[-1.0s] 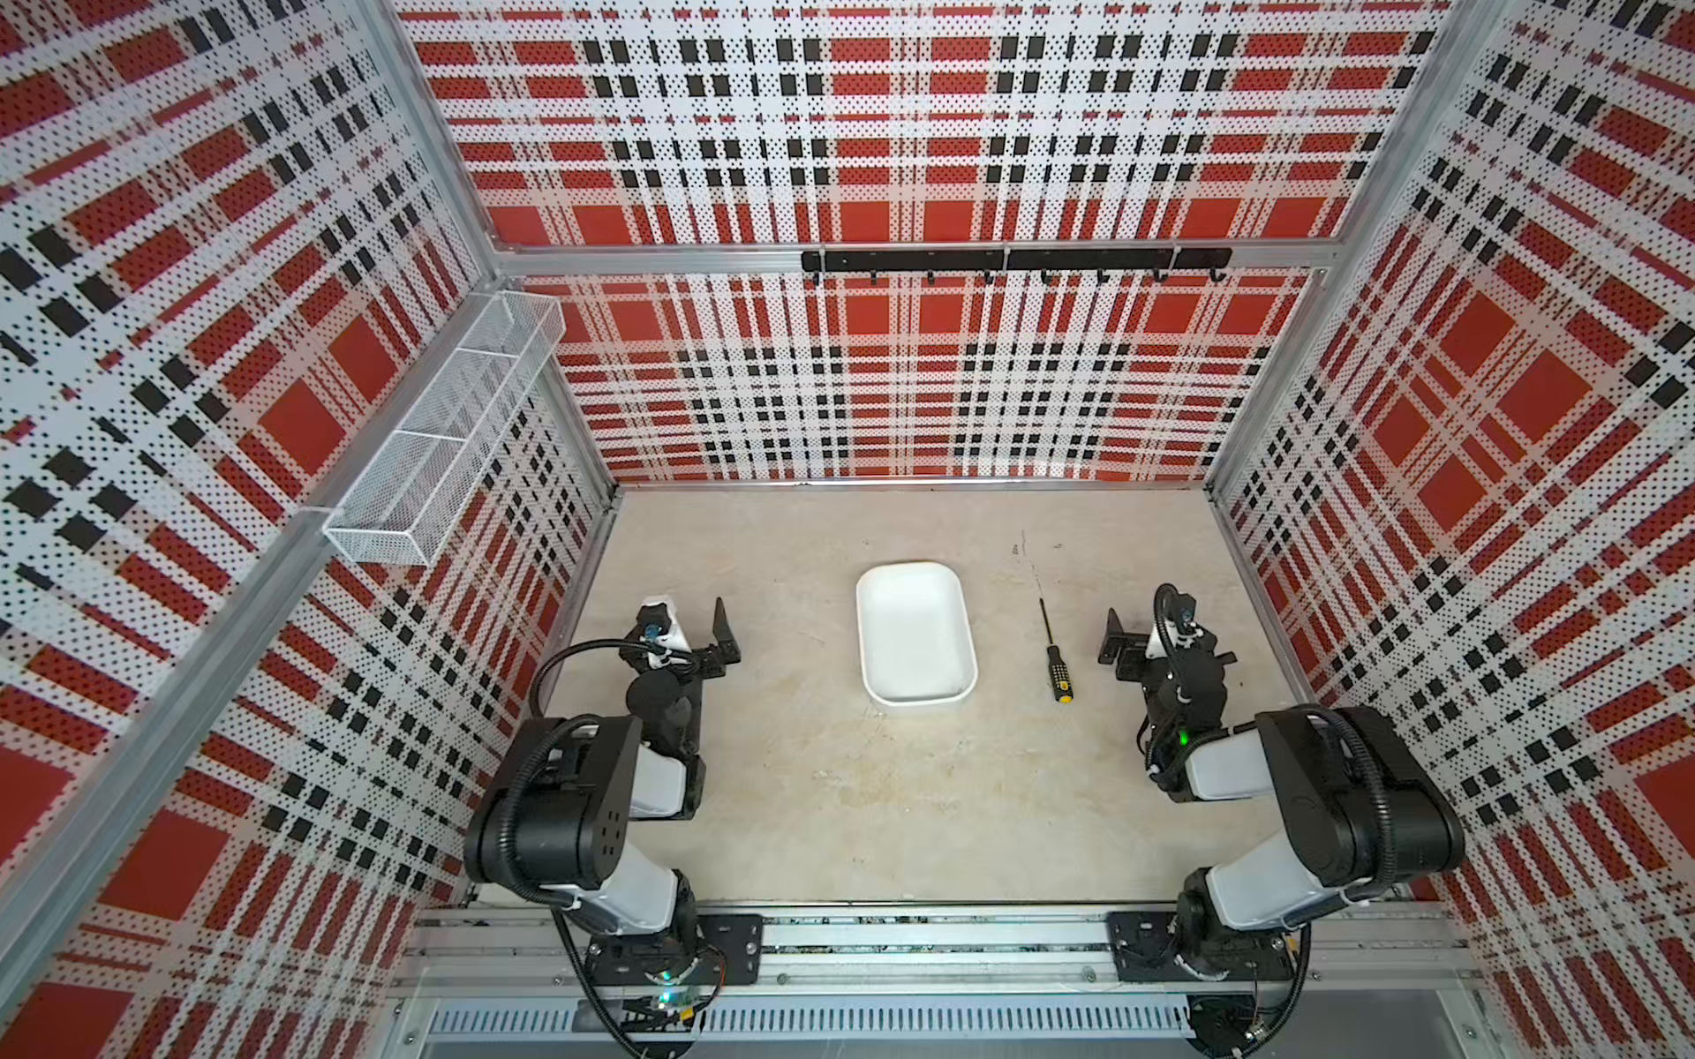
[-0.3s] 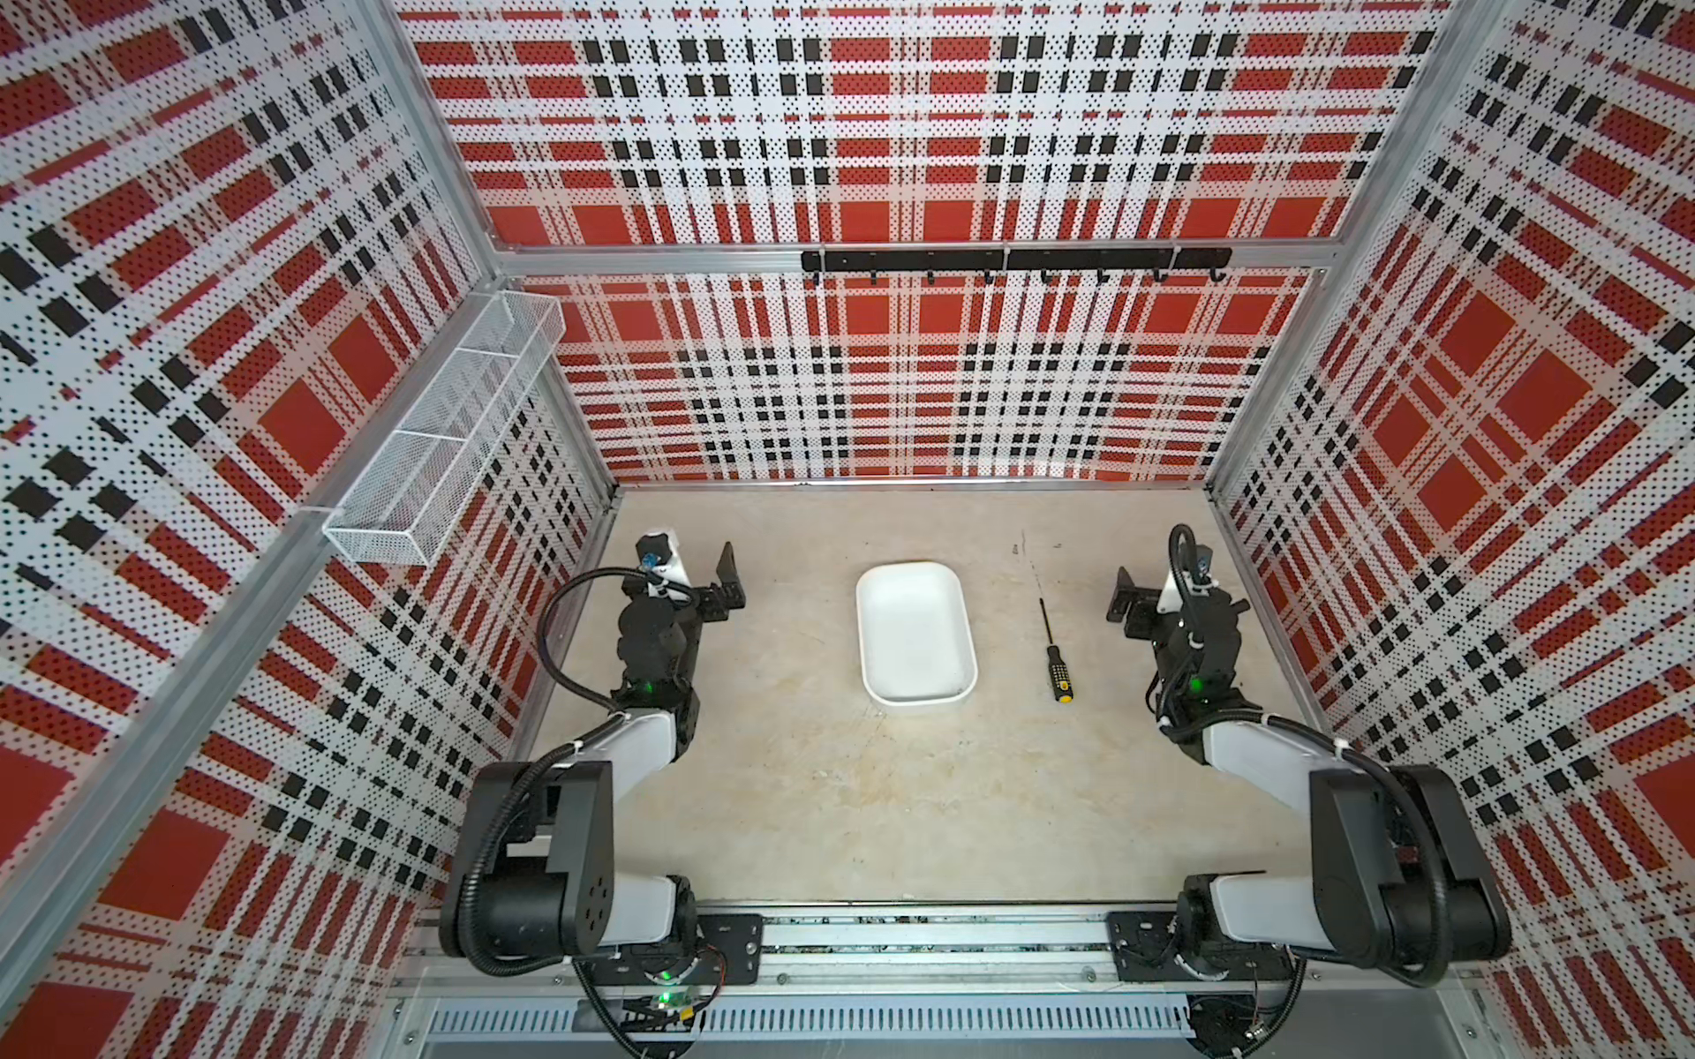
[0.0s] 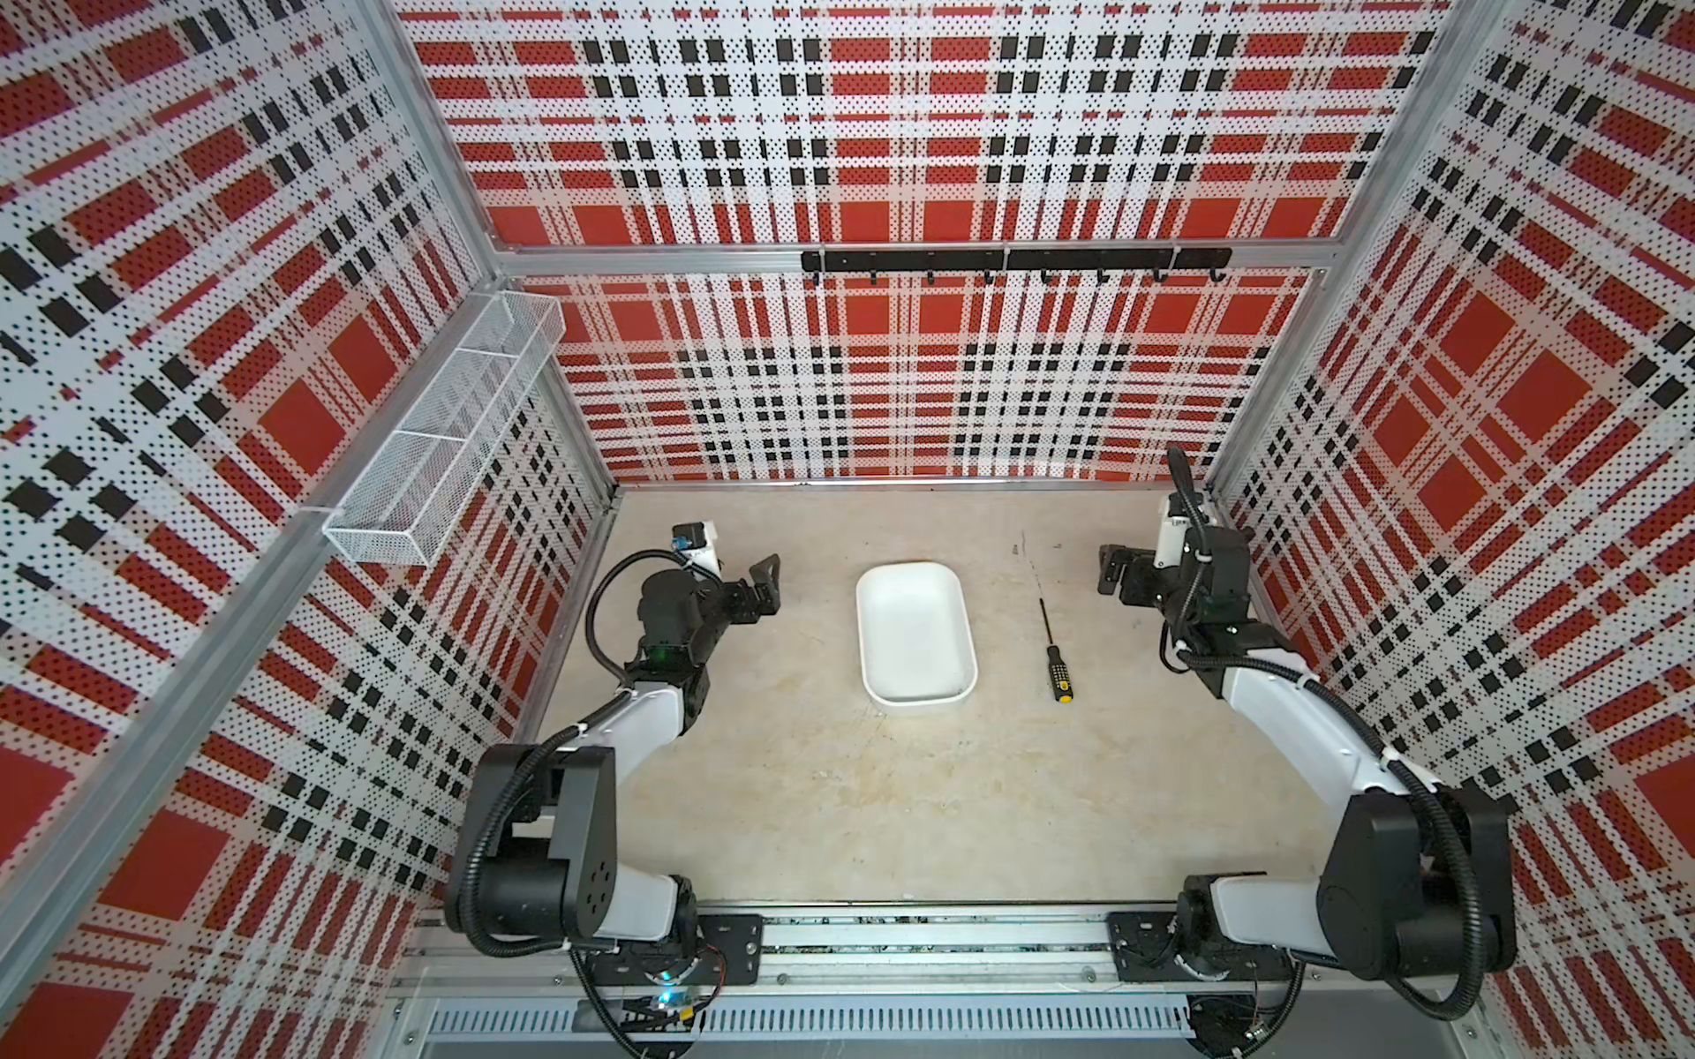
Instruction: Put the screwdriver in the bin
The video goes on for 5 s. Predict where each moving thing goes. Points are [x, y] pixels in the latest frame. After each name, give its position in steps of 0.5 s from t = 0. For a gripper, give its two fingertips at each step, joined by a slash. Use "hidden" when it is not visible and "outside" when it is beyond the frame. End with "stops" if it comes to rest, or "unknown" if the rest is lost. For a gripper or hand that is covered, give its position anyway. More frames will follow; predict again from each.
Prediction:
black and yellow screwdriver: [1057, 659] [1057, 659] [1057, 659] [1057, 659] [1057, 659] [1057, 659] [1026, 626] [987, 583] [953, 592] [932, 622] [924, 641]
left gripper: [776, 556]/[728, 551] [826, 582]/[795, 569] [834, 601]/[800, 580] stops
right gripper: [1102, 551]/[1149, 545] [1051, 630]/[1081, 620] [1038, 659]/[1073, 654] [1036, 670]/[1073, 665] [1041, 672]/[1070, 668] [1048, 672]/[1068, 670] [1018, 639]/[1037, 636] [979, 597]/[998, 594] [947, 605]/[966, 602] [925, 635]/[946, 633] [916, 654]/[935, 651]

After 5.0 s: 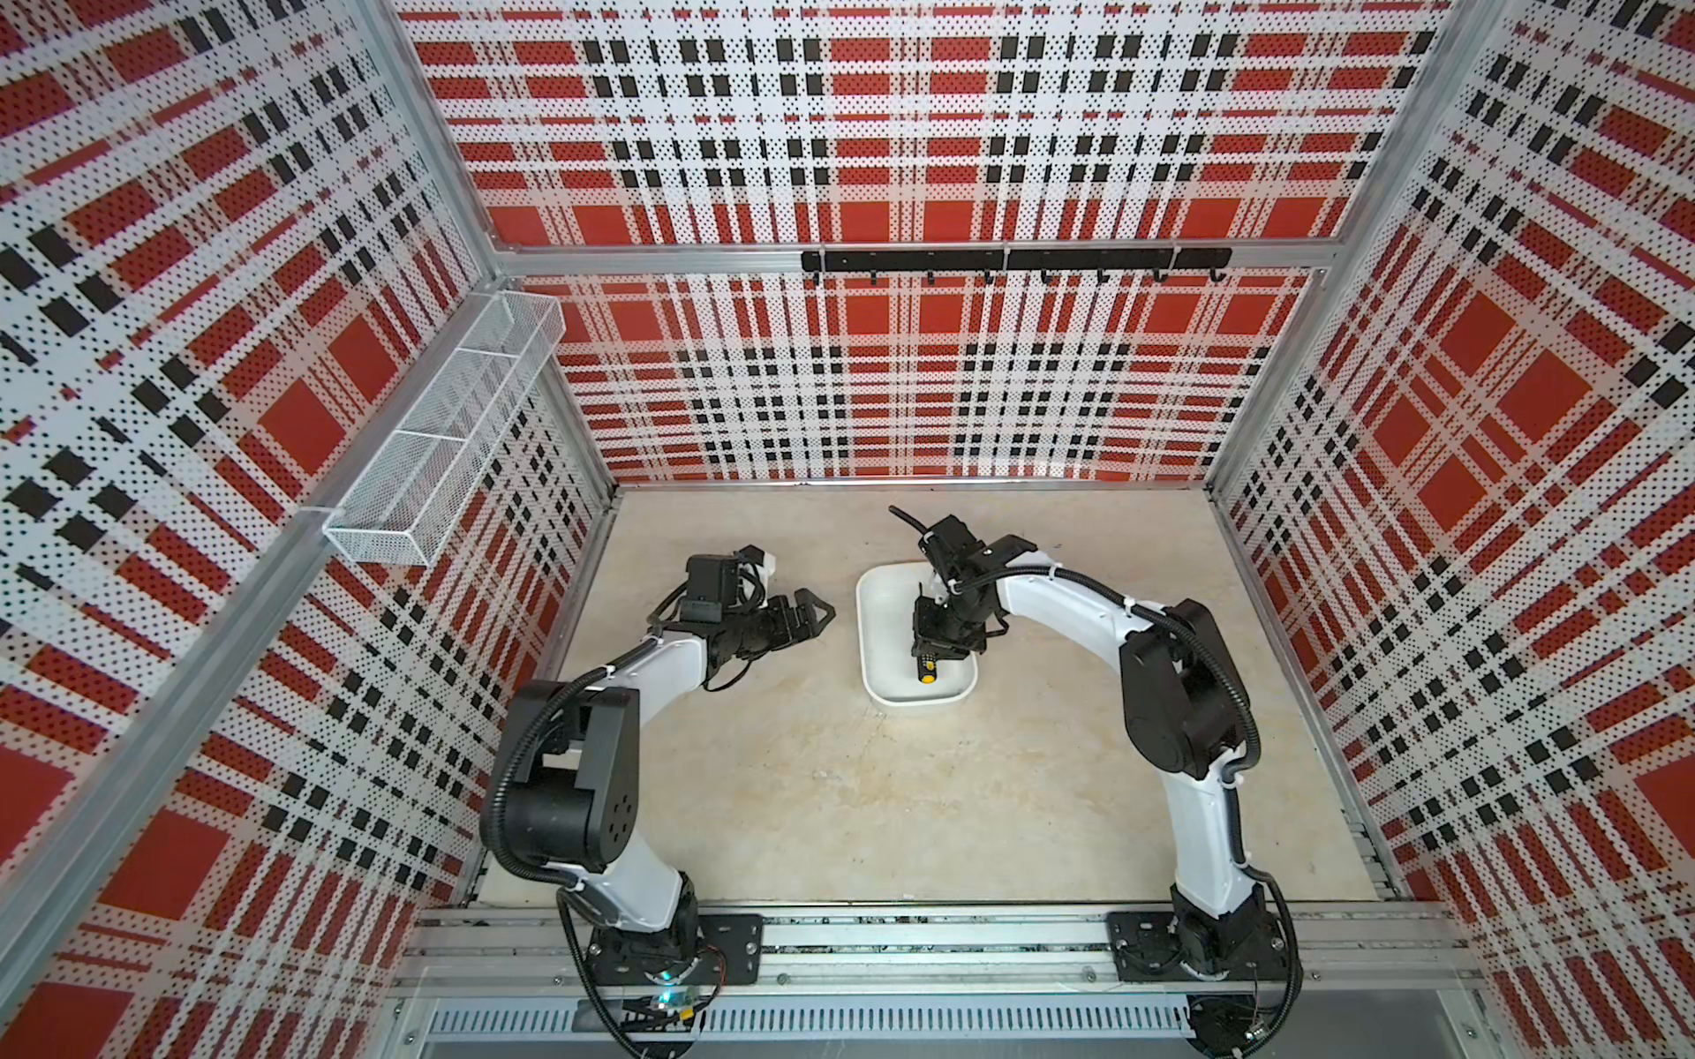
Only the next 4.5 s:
left gripper: [837, 612]/[802, 590] [837, 612]/[802, 590] [837, 612]/[802, 590] [837, 612]/[802, 590] [837, 612]/[802, 590] [821, 605]/[782, 588] [781, 588]/[730, 582] [744, 582]/[683, 585] [719, 614]/[662, 617] [715, 614]/[662, 617]
right gripper: [916, 654]/[935, 651] [914, 657]/[935, 657] [916, 665]/[938, 662] [914, 665]/[940, 662] [912, 652]/[948, 650] [950, 636]/[989, 633] [1042, 630]/[1086, 627] [1119, 626]/[1167, 624] [1132, 630]/[1183, 630] [1118, 630]/[1171, 630]

